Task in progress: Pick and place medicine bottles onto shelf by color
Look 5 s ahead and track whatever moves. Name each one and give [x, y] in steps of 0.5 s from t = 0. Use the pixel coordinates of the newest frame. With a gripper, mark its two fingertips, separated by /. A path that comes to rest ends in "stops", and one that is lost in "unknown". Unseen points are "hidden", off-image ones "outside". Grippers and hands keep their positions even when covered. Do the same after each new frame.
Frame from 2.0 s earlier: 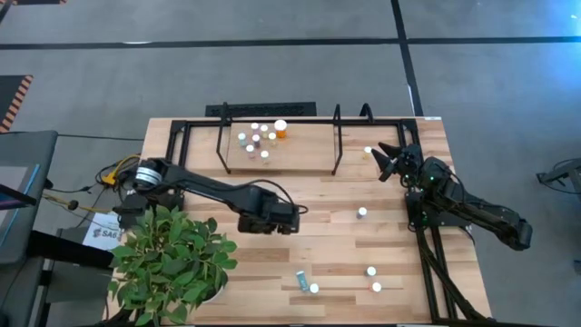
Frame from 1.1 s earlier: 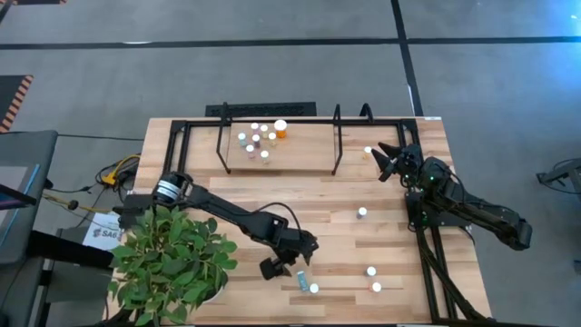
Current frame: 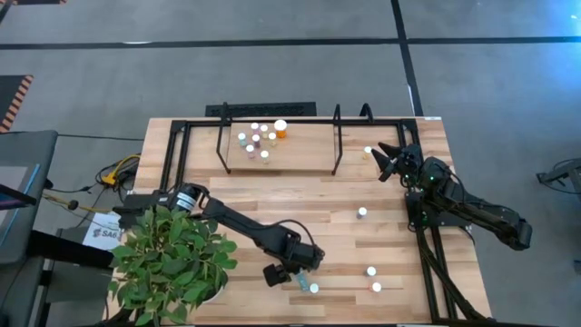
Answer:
teal bottle with white cap: [302, 281] [304, 271] [305, 261] [307, 252] hidden hidden hidden hidden hidden hidden hidden
robot's left gripper: [293, 279]/[308, 272] [298, 277]/[303, 274] [300, 270]/[305, 267] [303, 246]/[309, 245] [303, 205]/[308, 205] [296, 166]/[302, 168] [288, 155]/[293, 156] [279, 152]/[284, 151] stops

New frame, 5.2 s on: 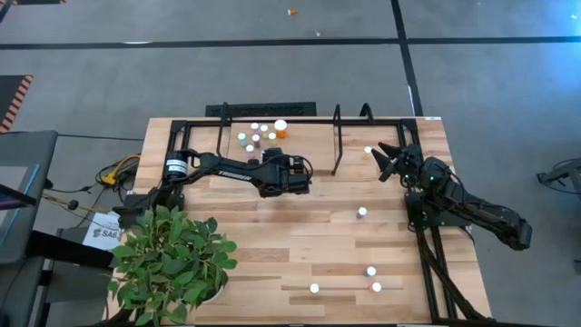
robot's left gripper: [275, 153]/[280, 152] [275, 153]/[280, 153] [274, 153]/[280, 153] [275, 156]/[281, 155] [273, 154]/[283, 154] [273, 159]/[289, 159] [279, 174]/[294, 179] [294, 207]/[308, 217] [311, 243]/[323, 253] [315, 269]/[323, 285] [323, 281]/[318, 302]

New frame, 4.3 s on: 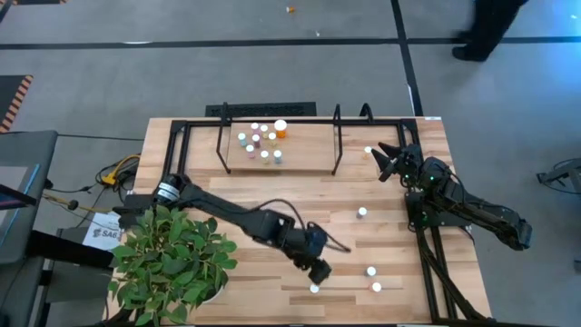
robot's left gripper: [316, 262]/[327, 274] [315, 273]/[315, 294] [325, 288]/[319, 309] [322, 284]/[317, 303] [317, 275]/[313, 294] [317, 279]/[313, 293] [317, 285]/[316, 292] [322, 279]/[320, 286] [340, 246]/[338, 254] [331, 191]/[332, 199] [309, 145]/[311, 152]

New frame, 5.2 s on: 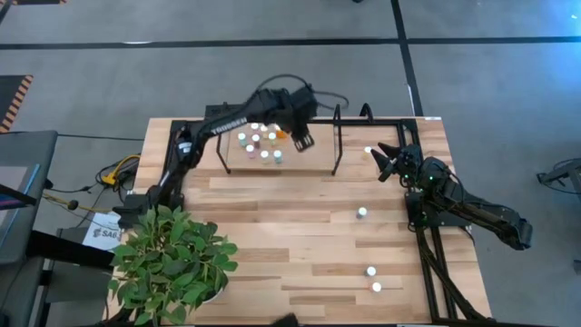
robot's left gripper: [302, 128]/[304, 134] [298, 125]/[302, 130] [304, 125]/[308, 130] [299, 123]/[302, 127] [293, 123]/[297, 127] [294, 124]/[299, 128] [297, 116]/[305, 125] [272, 86]/[280, 96] [254, 94]/[263, 101] [234, 101]/[244, 107] [211, 113]/[221, 119]

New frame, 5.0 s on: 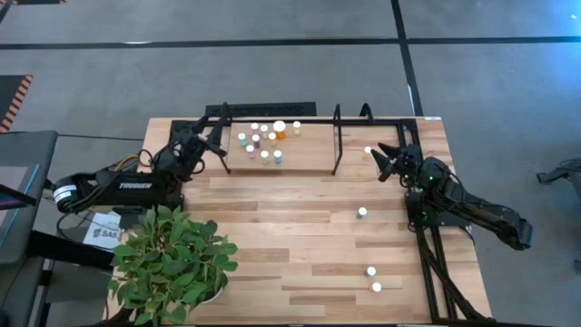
robot's left gripper: [211, 113]/[221, 119] [196, 115]/[207, 120] [187, 113]/[199, 119] [191, 119]/[202, 124] [188, 126]/[200, 131] [195, 134]/[205, 139] stops
robot's right gripper: [371, 150]/[378, 144] [371, 150]/[378, 143] [371, 150]/[378, 143] [371, 150]/[378, 143] [371, 150]/[378, 144] [371, 150]/[378, 144] [371, 150]/[378, 143] [373, 147]/[380, 141] [390, 128]/[397, 124] [377, 120]/[388, 121] [372, 131]/[383, 139]

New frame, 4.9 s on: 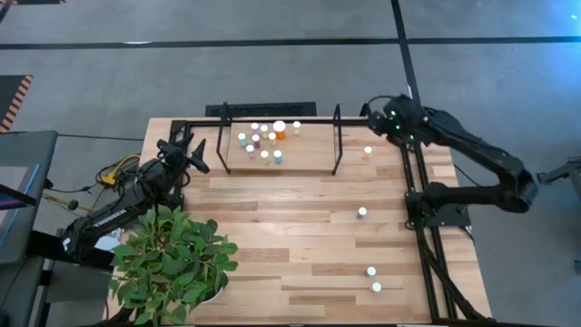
small pale orange bottle with white cap: [367, 153] [367, 153] [367, 153] [367, 153] [367, 153] [370, 151] [376, 150] [366, 158] [348, 158] [333, 150] [319, 142]
robot's right gripper: [373, 130]/[385, 136] [370, 142]/[381, 152] [363, 145]/[374, 154] [359, 148]/[370, 155] [362, 152]/[367, 155] [363, 150]/[369, 155] [372, 147]/[378, 152] [362, 158]/[369, 162] [343, 160]/[352, 162] [320, 152]/[328, 153] [313, 142]/[321, 144]

